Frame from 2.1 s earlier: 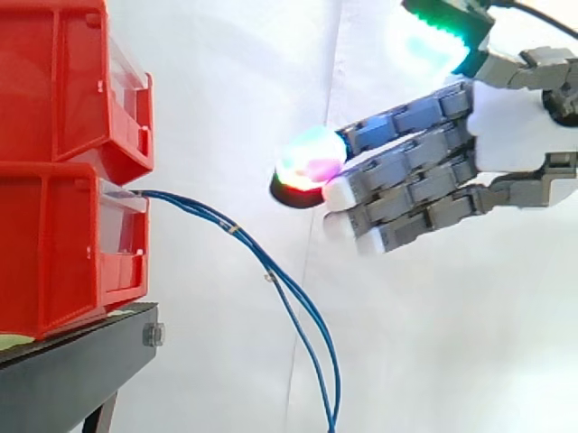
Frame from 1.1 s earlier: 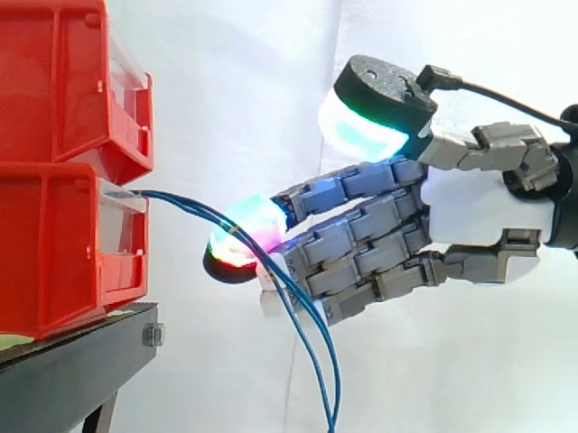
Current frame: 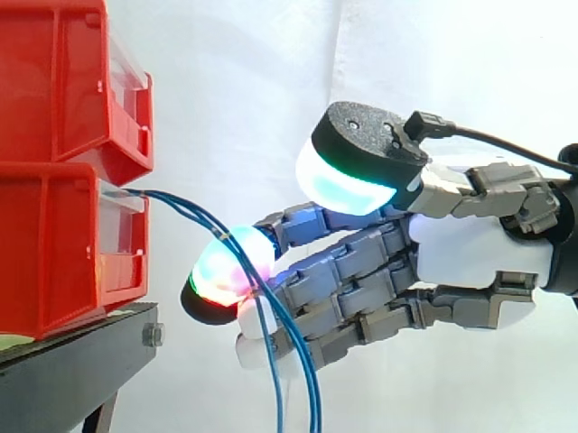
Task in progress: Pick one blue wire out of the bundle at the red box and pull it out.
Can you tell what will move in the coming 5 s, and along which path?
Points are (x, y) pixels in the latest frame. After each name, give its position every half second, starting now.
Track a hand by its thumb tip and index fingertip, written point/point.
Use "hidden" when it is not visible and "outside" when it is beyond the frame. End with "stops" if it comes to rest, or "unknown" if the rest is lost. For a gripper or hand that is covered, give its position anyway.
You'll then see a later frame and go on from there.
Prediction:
blue wire: (250, 280) (257, 278) (264, 276) (274, 271) (293, 248) (295, 244) (348, 216) (383, 192) (392, 176) (401, 159) (407, 150)
blue wire: (261, 281) (267, 279) (273, 276) (281, 269) (299, 248) (298, 244) (349, 213) (384, 189) (396, 174) (408, 159) (415, 150)
blue wire: (258, 282) (264, 280) (271, 277) (279, 271) (297, 250) (295, 245) (346, 214) (380, 189) (392, 173) (404, 157) (411, 148)
five-fingered robot hand: (306, 185)/(210, 259) (298, 199)/(206, 262) (290, 213)/(203, 266) (282, 222)/(202, 262) (274, 211)/(208, 227) (274, 210)/(220, 216) (350, 206)/(304, 212) (402, 197)/(362, 203) (419, 181)/(382, 189) (435, 165)/(402, 174) (438, 150)/(416, 165)

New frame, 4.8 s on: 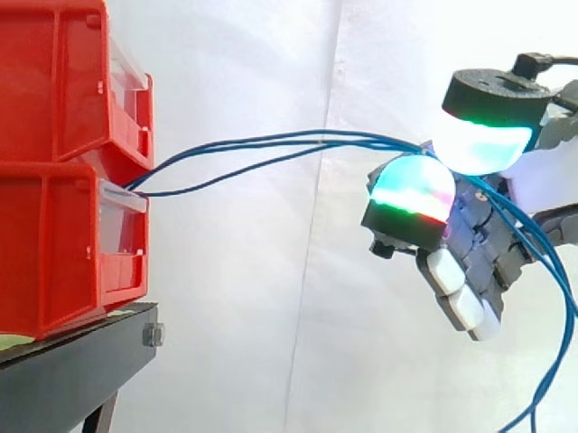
blue wire: (406, 150) (408, 150) (410, 150) (404, 148) (397, 146) (396, 144) (396, 143) (396, 141) (391, 141) (396, 139) (405, 137)
blue wire: (415, 150) (415, 149) (415, 149) (414, 149) (412, 147) (412, 144) (412, 142) (412, 140) (412, 141) (413, 140) (416, 137)
blue wire: (411, 148) (412, 148) (413, 148) (411, 147) (400, 142) (400, 141) (403, 141) (406, 141) (406, 141) (252, 251) (229, 284)
five-fingered robot hand: (445, 155)/(414, 165) (428, 142)/(420, 165) (410, 129)/(426, 165) (412, 135)/(424, 164) (415, 136)/(418, 160) (412, 132)/(415, 157) (408, 129)/(414, 154) (404, 125)/(413, 152) (409, 127)/(413, 152) (433, 136)/(415, 152) (409, 119)/(419, 150)

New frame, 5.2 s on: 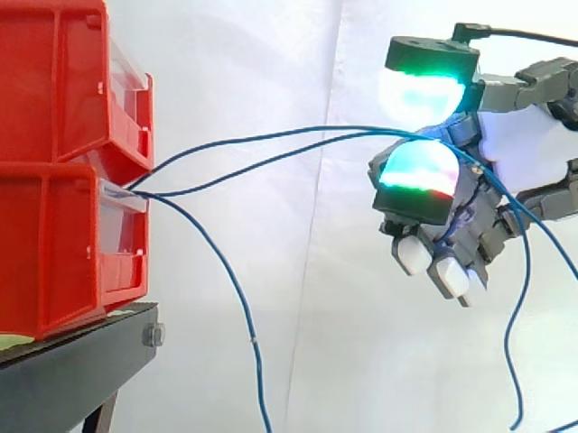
blue wire: (408, 136) (396, 137) (387, 133) (391, 129) (396, 126) (402, 122) (410, 118) (418, 114) stops
blue wire: (417, 136) (415, 136) (412, 130) (413, 126) (415, 122) (416, 119) (418, 115) stops
five-fingered robot hand: (394, 110)/(421, 149) (398, 123)/(424, 146) (403, 115)/(422, 142) (408, 111)/(424, 138) (413, 106)/(426, 135) (414, 100)/(428, 131) (414, 93)/(428, 128) (413, 86)/(429, 124) (422, 98)/(429, 126) (430, 105)/(430, 127) (429, 104)/(430, 127)

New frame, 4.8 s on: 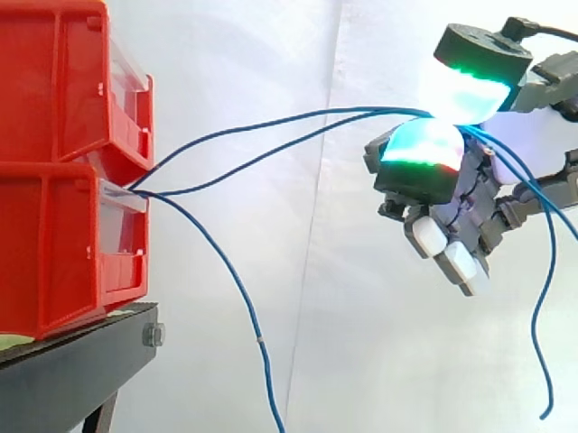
blue wire: (412, 113) (417, 117) (419, 118) (421, 120) (423, 124) (415, 126) (419, 127) (415, 128) (415, 129) stops
blue wire: (417, 112) (419, 115) (419, 116) (421, 119) (423, 123) (420, 124) (420, 124) (418, 126) (417, 127) (417, 130) (418, 132)
five-fingered robot hand: (432, 106)/(429, 126) (425, 101)/(431, 128) (423, 96)/(433, 130) (425, 96)/(435, 133) (417, 106)/(436, 135) (425, 110)/(436, 138) (436, 116)/(435, 139) (459, 139)/(431, 142) (446, 127)/(429, 143) (428, 110)/(430, 145) (418, 105)/(431, 147)

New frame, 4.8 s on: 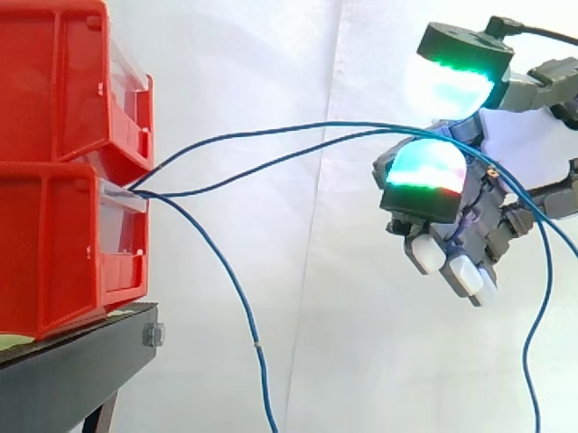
five-fingered robot hand: (418, 99)/(431, 146) (417, 114)/(431, 147) (417, 121)/(431, 148) (420, 113)/(431, 147) (424, 112)/(431, 147) (429, 121)/(431, 148) (432, 127)/(431, 149) (431, 125)/(430, 148) (435, 127)/(429, 148) (436, 129)/(427, 148) (437, 134)/(422, 149)

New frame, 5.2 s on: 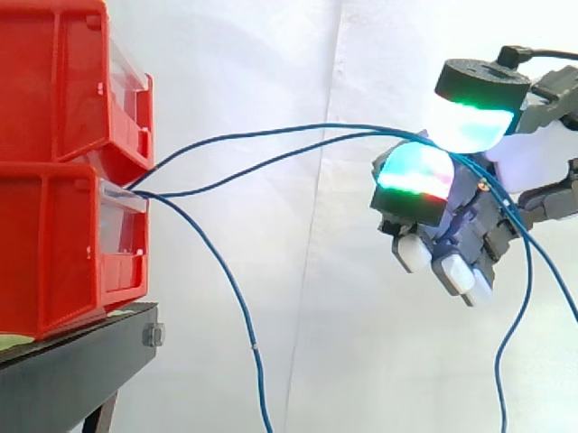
blue wire: (405, 136) (402, 135) (404, 133) (408, 133) (408, 130) (408, 122) (409, 120) (410, 117) (410, 113) stops
blue wire: (412, 135) (410, 134) (410, 133) (414, 133) (414, 130) (414, 120) (415, 118) (415, 115) (415, 111) (413, 106) (414, 106)
five-fingered robot hand: (438, 136)/(420, 150) (448, 145)/(418, 149) (444, 137)/(416, 147) (428, 121)/(417, 146) (429, 124)/(418, 143) (436, 115)/(424, 135) (441, 115)/(426, 134) (443, 113)/(427, 132) (441, 108)/(429, 127) (443, 105)/(423, 121) (442, 101)/(422, 121)

